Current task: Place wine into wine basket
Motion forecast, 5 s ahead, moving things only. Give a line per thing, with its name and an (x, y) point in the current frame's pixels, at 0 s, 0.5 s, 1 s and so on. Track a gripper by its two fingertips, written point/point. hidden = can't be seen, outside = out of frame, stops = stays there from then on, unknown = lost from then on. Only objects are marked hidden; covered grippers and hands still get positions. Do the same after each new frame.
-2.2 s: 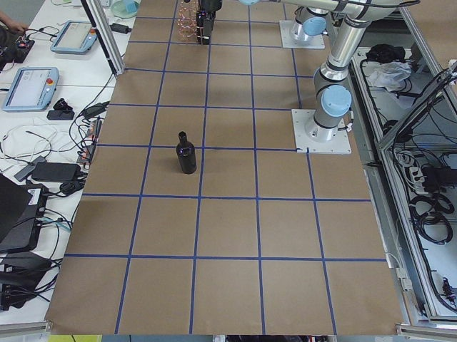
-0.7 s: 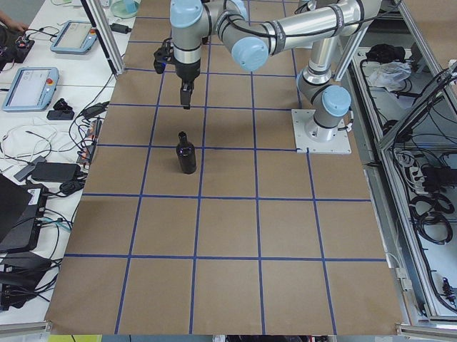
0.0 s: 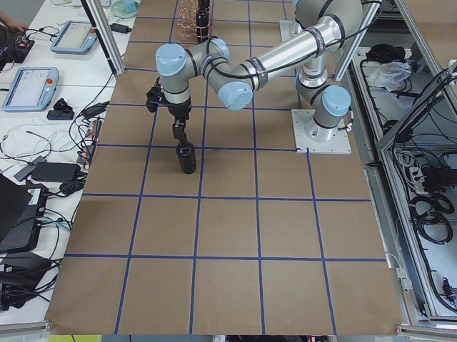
dark wine bottle: (186, 154) (186, 154) (186, 154) (186, 154) (186, 154) (186, 153) (189, 141) (197, 114) (208, 81) (221, 72) (232, 68)
robot's left gripper: (182, 139)/(186, 120) (179, 149)/(183, 130) (181, 152)/(184, 134) (184, 151)/(186, 133) (185, 150)/(186, 137) (186, 148)/(187, 141) (189, 139)/(190, 132) (196, 103)/(196, 97) (210, 68)/(209, 63) (231, 55)/(229, 51) (237, 56)/(234, 52)

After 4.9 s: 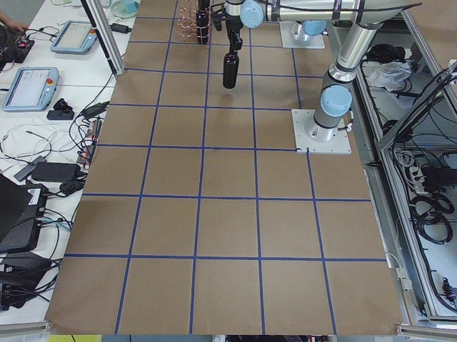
dark wine bottle: (231, 68) (235, 69) (238, 70) (240, 72) (241, 73) (242, 74) stops
robot's left gripper: (235, 55)/(233, 51) (239, 57)/(237, 53) (241, 59)/(239, 55) (243, 61)/(241, 57) (243, 62)/(242, 58) (244, 62)/(242, 58) (245, 63)/(243, 58) (245, 63)/(243, 59) (245, 63)/(241, 54) (239, 60)/(235, 48) (222, 56)/(219, 43)

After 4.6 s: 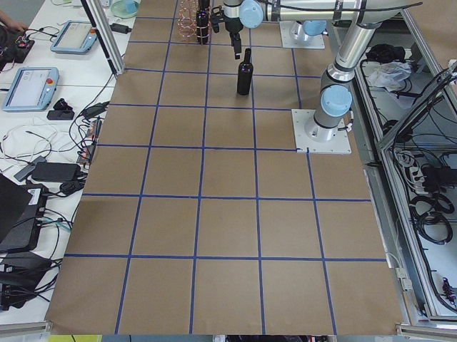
dark wine bottle: (245, 74) (245, 74) (245, 74) (245, 74) (245, 74) (245, 74) (245, 74) (245, 74) (244, 71) (241, 55) (236, 23)
robot's left gripper: (236, 59)/(232, 47) (219, 56)/(216, 42) (210, 59)/(205, 43) (208, 62)/(202, 46) (208, 66)/(202, 50) (208, 73)/(202, 57) (210, 74)/(203, 59) (210, 75)/(203, 59) (210, 74)/(203, 58) (210, 72)/(203, 57) (210, 61)/(204, 46)
robot's right gripper: outside outside outside (229, 24)/(234, 15) (239, 52)/(244, 41) (244, 59)/(248, 47) (246, 59)/(249, 50) (246, 59)/(248, 53) (246, 57)/(247, 53) (241, 34)/(242, 30) outside

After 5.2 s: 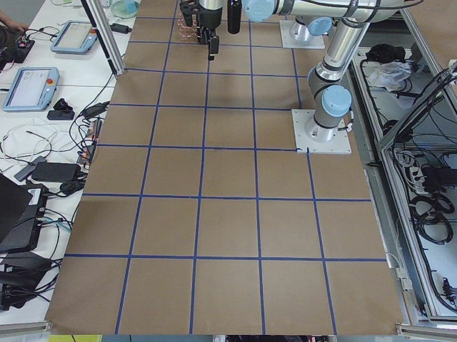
dark wine bottle: (234, 12) hidden hidden hidden hidden hidden hidden (203, 16) stops
robot's left gripper: (211, 57)/(205, 42) (212, 47)/(206, 33) (215, 49)/(209, 35) (216, 50)/(211, 36) (217, 49)/(212, 36) (212, 46)/(209, 33) (209, 49)/(207, 35) (209, 50)/(208, 36) (211, 50)/(209, 37) stops

